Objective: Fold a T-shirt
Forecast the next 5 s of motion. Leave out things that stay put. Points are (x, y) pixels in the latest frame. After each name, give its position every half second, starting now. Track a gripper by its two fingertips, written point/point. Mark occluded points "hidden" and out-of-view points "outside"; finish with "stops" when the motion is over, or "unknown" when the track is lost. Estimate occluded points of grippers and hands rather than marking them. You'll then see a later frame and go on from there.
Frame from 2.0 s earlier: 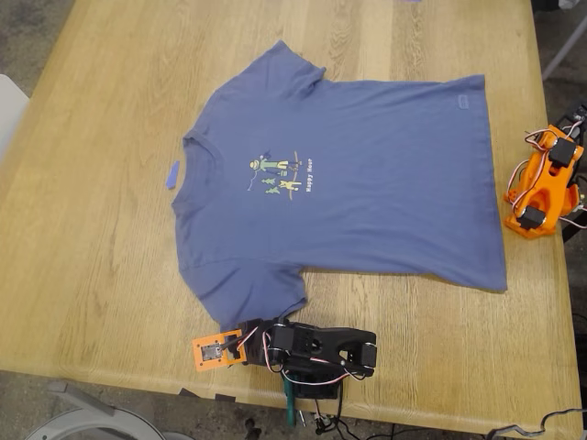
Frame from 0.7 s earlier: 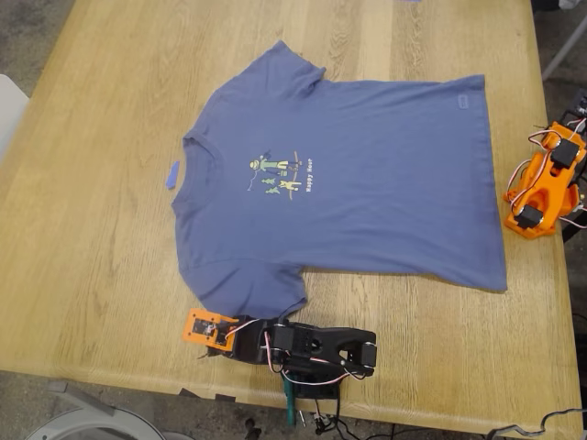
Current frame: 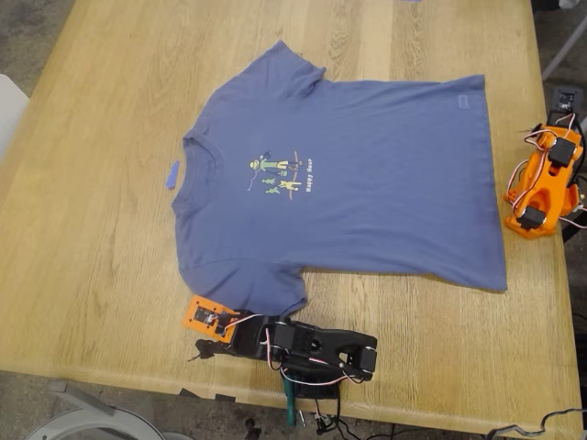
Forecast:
left gripper: (199, 346)/(206, 334) (197, 357)/(205, 321) (202, 344)/(212, 309) (196, 305)/(215, 273) (194, 266)/(218, 237) (189, 236)/(217, 210) (178, 239)/(200, 212) (167, 234)/(189, 209) (166, 226)/(186, 204) (169, 222)/(186, 203) (171, 219)/(186, 203)
right gripper: (539, 127)/(553, 123) (522, 129)/(552, 119) (512, 132)/(544, 116) (496, 130)/(528, 112) (462, 132)/(481, 105) (425, 139)/(432, 106) (372, 167)/(374, 136) (343, 187)/(340, 156) (349, 201)/(344, 171) (360, 211)/(354, 182) (364, 218)/(359, 189)

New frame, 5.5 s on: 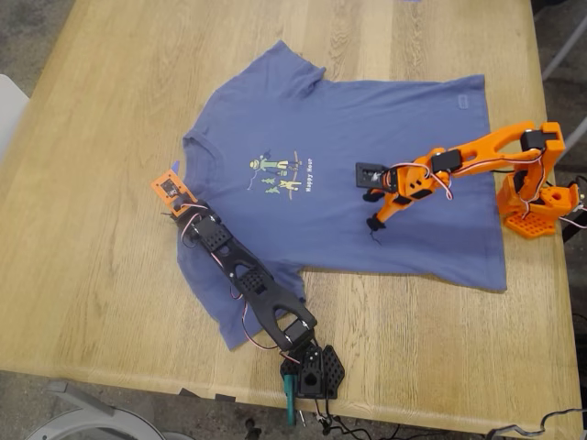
blue T-shirt: (332, 184) (332, 184) (329, 184) (327, 182) (328, 181) (336, 176) (348, 169) (365, 156) (378, 149) stops
left gripper: (173, 215)/(185, 203) (177, 218)/(187, 206) (181, 215)/(189, 206) (189, 205)/(195, 200) (200, 194)/(205, 190) (231, 177)/(237, 174) (278, 155)/(284, 153) (338, 147)/(344, 147) (398, 159)/(404, 161) (422, 183)/(426, 186) (429, 199)/(435, 203)
right gripper: (369, 225)/(364, 197) (360, 235)/(358, 208) (346, 235)/(347, 211) (335, 226)/(337, 208) (334, 217)/(335, 207) (338, 199)/(337, 194) (344, 177)/(343, 172) (350, 150)/(349, 145) (356, 129)/(356, 124) (361, 127)/(361, 122) (365, 129)/(365, 124)

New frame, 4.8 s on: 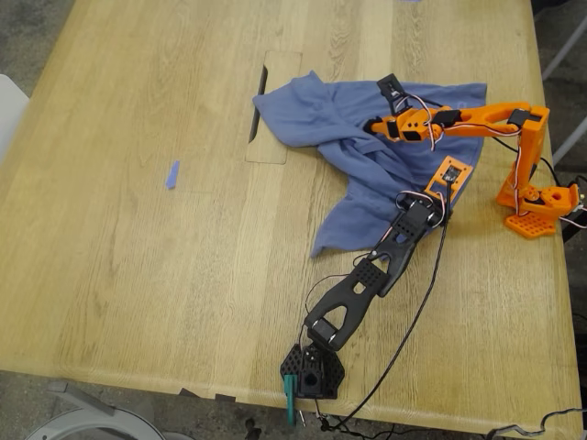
blue T-shirt: (380, 148) (380, 148) (380, 148) (380, 148) (379, 148) (378, 148) (375, 146) (370, 142) (364, 137) stops
left gripper: (430, 199)/(435, 202) (426, 200)/(434, 205) (419, 201)/(435, 208) (409, 200)/(434, 209) (405, 194)/(426, 204) (403, 188)/(418, 199) (398, 183)/(407, 190) (386, 179)/(392, 183) (368, 160)/(374, 163) (361, 144)/(367, 148) (356, 133)/(363, 137)
right gripper: (364, 128)/(364, 124) (365, 129)/(365, 124) (366, 129)/(366, 125) (367, 130)/(367, 125) (367, 130)/(367, 126) (368, 131)/(368, 126) (368, 130)/(368, 126) (372, 127)/(372, 123) (375, 121)/(375, 117) (385, 105)/(387, 100) (400, 90)/(403, 85)

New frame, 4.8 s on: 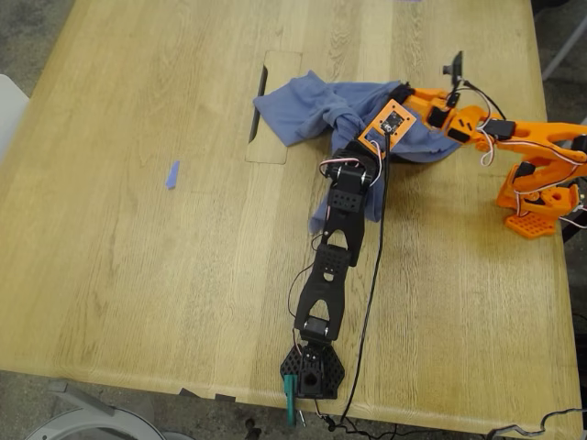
blue T-shirt: (360, 135) (366, 142) (367, 146) (374, 151) (392, 153) (412, 155) (434, 176) (450, 203) (469, 204) (468, 206) (439, 230)
left gripper: (359, 137)/(365, 140) (352, 128)/(360, 133) (332, 123)/(341, 127) (317, 119)/(327, 124) (330, 125)/(340, 130) (352, 133)/(362, 139) (385, 148)/(395, 156) (416, 176)/(424, 186) (440, 194)/(446, 205) (445, 191)/(451, 202) (418, 203)/(426, 212)
right gripper: (392, 93)/(394, 88) (412, 86)/(416, 80) (429, 78)/(433, 72) (445, 66)/(450, 58) (468, 60)/(473, 52) (493, 59)/(499, 50) (512, 77)/(516, 67) (522, 103)/(525, 93) (531, 104)/(533, 92) (527, 108)/(527, 95) (504, 136)/(500, 123)

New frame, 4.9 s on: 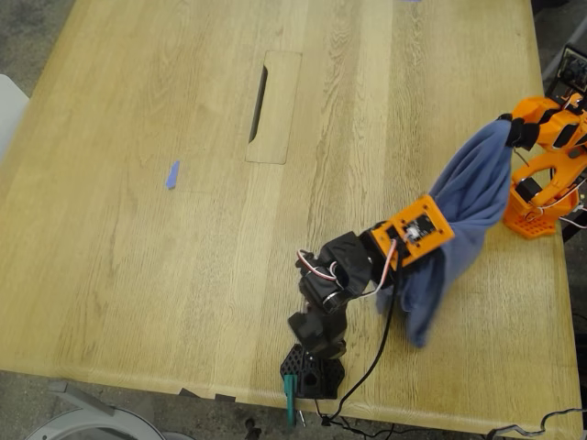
blue T-shirt: (445, 228) (417, 238) (394, 247) (388, 244) (382, 241) (372, 228) (360, 211) (350, 190) (347, 186) (345, 191) (338, 208)
left gripper: (427, 202)/(435, 212) (382, 206)/(390, 212) (336, 207)/(344, 210) (316, 202)/(324, 203) (297, 198)/(305, 198) (281, 186)/(289, 185) (265, 167)/(273, 165) (255, 145)/(264, 143) (254, 142)/(263, 140) (253, 150)/(263, 147) (244, 165)/(258, 160)
right gripper: (508, 135)/(504, 121) (485, 142)/(484, 131) (437, 153)/(439, 144) (415, 150)/(417, 142) (395, 141)/(398, 135) (379, 130)/(382, 124) (359, 110)/(362, 104) (356, 89)/(361, 83) (356, 83)/(360, 77) (359, 79)/(363, 73) (396, 82)/(403, 73)

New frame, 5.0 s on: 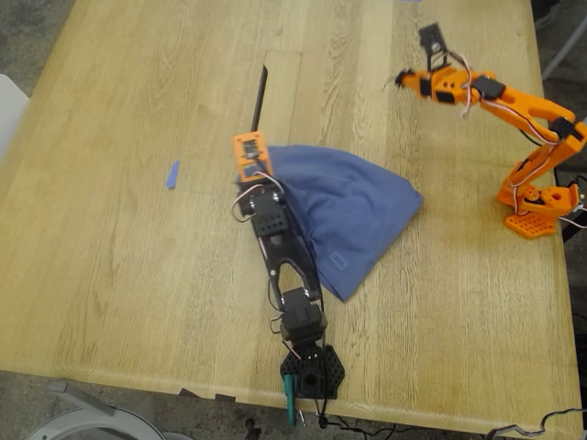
blue T-shirt: (338, 208) (338, 208) (338, 208) (339, 208) (341, 209) (343, 211) (345, 214) (347, 218) (349, 221) (349, 224) (349, 226)
left gripper: (244, 165)/(258, 160) (265, 170)/(278, 168) (282, 177)/(294, 175) (303, 185)/(315, 185) (326, 196)/(337, 197) (345, 206)/(355, 209) (356, 217)/(365, 221) (365, 228)/(374, 233) (374, 239)/(382, 245) (378, 244)/(386, 250) (381, 248)/(388, 255)
right gripper: (396, 82)/(403, 73) (390, 110)/(399, 100) (382, 113)/(391, 103) (365, 116)/(377, 101) (338, 128)/(350, 112) (320, 135)/(331, 117) (314, 141)/(324, 123) (310, 148)/(319, 131) (305, 155)/(315, 138) (304, 163)/(313, 146) (303, 169)/(311, 152)

